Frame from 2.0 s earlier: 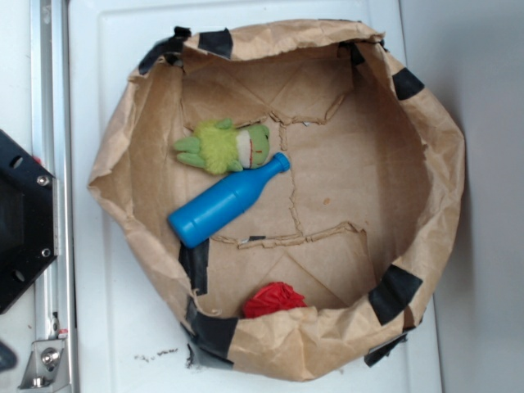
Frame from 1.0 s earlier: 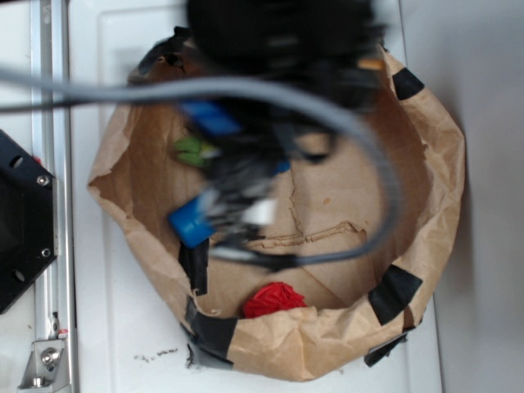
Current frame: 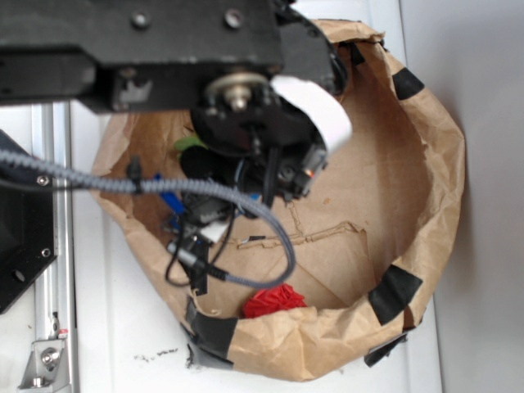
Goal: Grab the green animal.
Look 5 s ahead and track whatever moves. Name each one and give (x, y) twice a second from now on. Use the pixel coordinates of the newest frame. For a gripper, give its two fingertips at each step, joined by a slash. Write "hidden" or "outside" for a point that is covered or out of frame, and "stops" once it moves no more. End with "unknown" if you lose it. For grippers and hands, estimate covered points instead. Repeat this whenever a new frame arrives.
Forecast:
black robot gripper: (233, 135)/(258, 196) (232, 111)/(256, 167) (235, 111)/(254, 164) (229, 103)/(248, 155) (225, 98)/(244, 149) (223, 107)/(244, 158) (219, 123)/(244, 172) (225, 129)/(246, 173) (228, 133)/(245, 170) (239, 97)/(249, 144) (295, 156)/(311, 221)

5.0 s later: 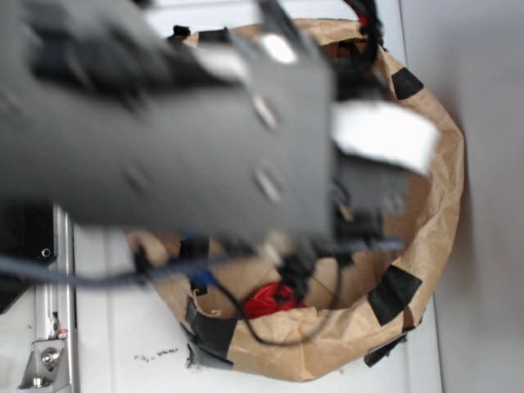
green plush animal: hidden hidden hidden (227, 147) (227, 147) (227, 147) (231, 145) (238, 146) (244, 151) (249, 156) (248, 156)
blue plastic bottle: hidden hidden (232, 199) (232, 199) (232, 199) (232, 199) (232, 199) (233, 201) (239, 213) (244, 223) (244, 223)
black robot gripper: (295, 156)/(311, 221) (258, 142)/(280, 204) (221, 128)/(250, 187) (214, 120)/(242, 174) (210, 119)/(237, 171) (221, 113)/(243, 164) (236, 108)/(255, 159) (247, 115)/(265, 164) (251, 127)/(270, 175) (252, 138)/(269, 182) (251, 143)/(264, 179)

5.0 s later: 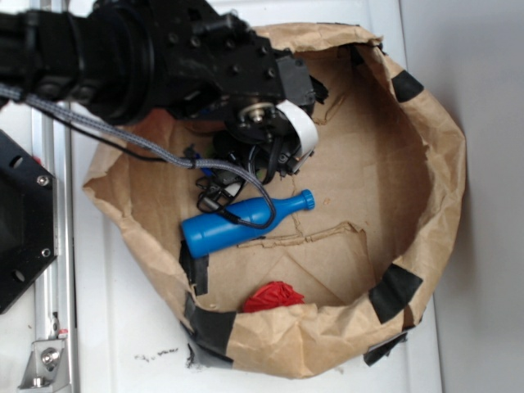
green plush animal: (248, 156) (247, 156) (246, 156) (241, 155) (238, 154) (238, 154) (238, 154) (238, 155) (237, 161) (238, 167) (242, 174)
blue plastic bottle: (244, 223) (244, 223) (244, 223) (239, 213) (237, 207) (237, 207) (237, 207) (237, 207) (242, 223) (251, 245) (261, 268)
black robot gripper: (251, 143)/(264, 179) (249, 148)/(260, 175) (249, 151)/(258, 173) (270, 151)/(283, 188) (281, 143)/(300, 202) (256, 130)/(277, 185) (237, 119)/(260, 170) (233, 124)/(256, 174) (231, 135)/(253, 185) (237, 146)/(255, 194) (247, 156)/(261, 201)

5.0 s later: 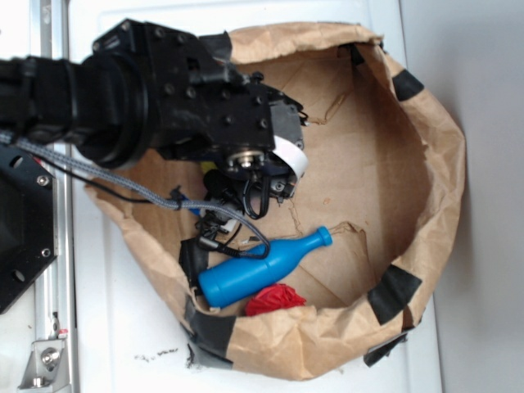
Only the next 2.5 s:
green plush animal: (242, 174) (243, 173) (240, 168) (239, 163) (245, 172) (252, 186)
black robot gripper: (247, 156)/(261, 201) (251, 162)/(262, 196) (250, 160)/(260, 189) (253, 158)/(261, 183) (271, 167)/(280, 197) (292, 179)/(303, 216)

